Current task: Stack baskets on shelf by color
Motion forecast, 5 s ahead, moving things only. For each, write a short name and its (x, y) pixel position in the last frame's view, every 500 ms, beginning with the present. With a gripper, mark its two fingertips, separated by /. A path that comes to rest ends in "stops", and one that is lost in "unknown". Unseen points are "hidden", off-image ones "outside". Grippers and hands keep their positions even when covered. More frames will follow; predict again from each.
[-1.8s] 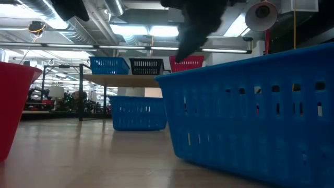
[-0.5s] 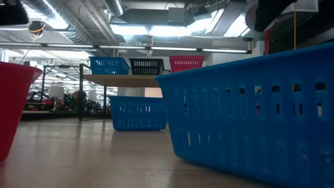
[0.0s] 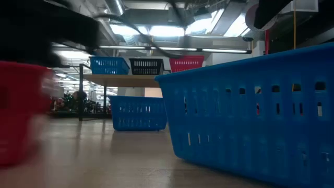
red plastic basket: (10, 111) (151, 114) (156, 114) (156, 114) (157, 113) (162, 93) (165, 21) (173, 30) (181, 39) (188, 50) (185, 54)
blue plastic basket: (139, 113) hidden (142, 113) (142, 113) (143, 113) (146, 113) stops
robot's left gripper: (44, 132)/(41, 135) (179, 111)/(182, 111) (114, 21)/(113, 19) outside (79, 6)/(78, 4) (79, 14)/(78, 12) stops
robot's right gripper: (256, 33)/(258, 34) (255, 33)/(257, 33) (229, 20)/(228, 23) (154, 48)/(155, 58) (170, 111)/(167, 113) (160, 114)/(160, 115) (170, 23)/(170, 23) (182, 42)/(182, 42) (183, 47)/(183, 47) (188, 57)/(188, 57) (184, 59)/(184, 59)

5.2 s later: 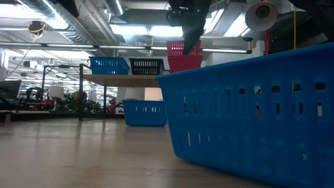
red plastic basket: (184, 53) (185, 58) (186, 62) (187, 62) (187, 62) (187, 63) (186, 63) stops
blue plastic basket: (146, 113) (146, 113) (146, 113) (146, 113) (146, 113) (146, 113) (146, 113) (146, 113) (146, 113) (146, 113) (134, 87)
robot's left gripper: (79, 14)/(78, 13) (80, 14)/(79, 13) (80, 14)/(79, 13) (90, 19)/(89, 18) (91, 24)/(91, 23) (89, 23)/(89, 23) (94, 23)/(93, 23) (138, 52)/(137, 51) (152, 78)/(151, 77) (149, 101)/(148, 99) (131, 111)/(131, 111)
robot's right gripper: (184, 59)/(184, 59) (185, 57)/(186, 59) (187, 54)/(187, 55) (193, 31)/(194, 32) (196, 64)/(196, 65) (186, 66)/(187, 66) (194, 59)/(195, 61) (236, 40)/(235, 44) (279, 53)/(278, 57) (287, 71)/(286, 74) (284, 68)/(283, 71)

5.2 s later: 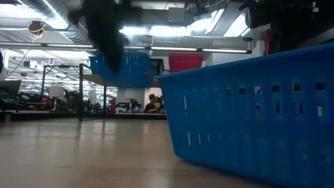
blue plastic basket: (126, 69) (102, 15) (106, 36) (110, 53) (111, 53) (109, 50) (111, 60) (110, 60) (109, 58) (111, 58) (113, 58)
robot's left gripper: (117, 71)/(117, 71) (102, 17)/(102, 17) (104, 51)/(104, 51) (105, 55)/(105, 55) (106, 49)/(105, 49) (104, 44)/(103, 44) (107, 44)/(107, 44) (103, 48)/(102, 48) (103, 47)/(103, 47) (110, 39)/(110, 39) (106, 46)/(106, 46)
robot's right gripper: (281, 66)/(279, 70) (274, 63)/(273, 68) (268, 60)/(267, 65) stops

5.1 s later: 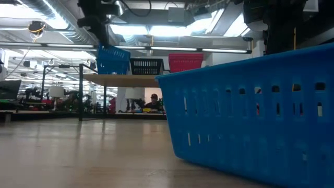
blue plastic basket: (113, 58) (112, 64) (112, 65) (112, 65) (111, 65) (110, 65) stops
robot's left gripper: (108, 47)/(108, 47) (108, 48)/(107, 48) (108, 48)/(106, 48) (105, 58)/(104, 59) (100, 58)/(98, 59) (98, 57)/(97, 59) (109, 55)/(108, 57) (108, 58)/(107, 60) (110, 50)/(109, 51) (16, 30)/(13, 25) outside

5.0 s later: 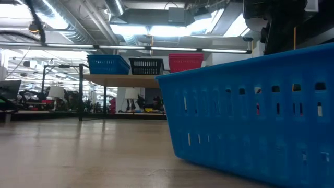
black plastic basket: hidden hidden hidden hidden hidden (178, 114) (176, 114) (170, 114) stops
robot's left gripper: outside (93, 101)/(94, 100) (97, 58)/(96, 56) (71, 36)/(70, 34) (72, 37)/(71, 36) (72, 40)/(71, 39) (73, 39)/(73, 38) (73, 38)/(73, 38) (73, 38)/(73, 38) (66, 36)/(64, 36) (54, 55)/(44, 55)
robot's right gripper: (268, 58)/(266, 63) (261, 53)/(260, 59) (273, 49)/(271, 56) outside (238, 130)/(238, 129) (185, 89)/(187, 91) (224, 101)/(226, 100) (204, 104)/(207, 105) (172, 71)/(172, 76) (195, 91)/(192, 92) (232, 86)/(231, 85)

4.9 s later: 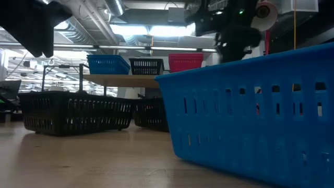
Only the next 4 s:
black plastic basket: (76, 113) (76, 113) (77, 113) (95, 89) (123, 48) (143, 40) (146, 54) (145, 55) (145, 61)
robot's left gripper: (51, 55)/(42, 54) (47, 62)/(32, 59) (36, 104)/(20, 104) (29, 81)/(29, 81) outside (146, 40)/(146, 40) (147, 53)/(147, 53) (146, 53)/(146, 53) (143, 54)/(143, 54)
robot's right gripper: (220, 86)/(219, 85) (255, 66)/(255, 66) (263, 85)/(263, 85) (257, 88)/(258, 89) (242, 79)/(243, 81) stops

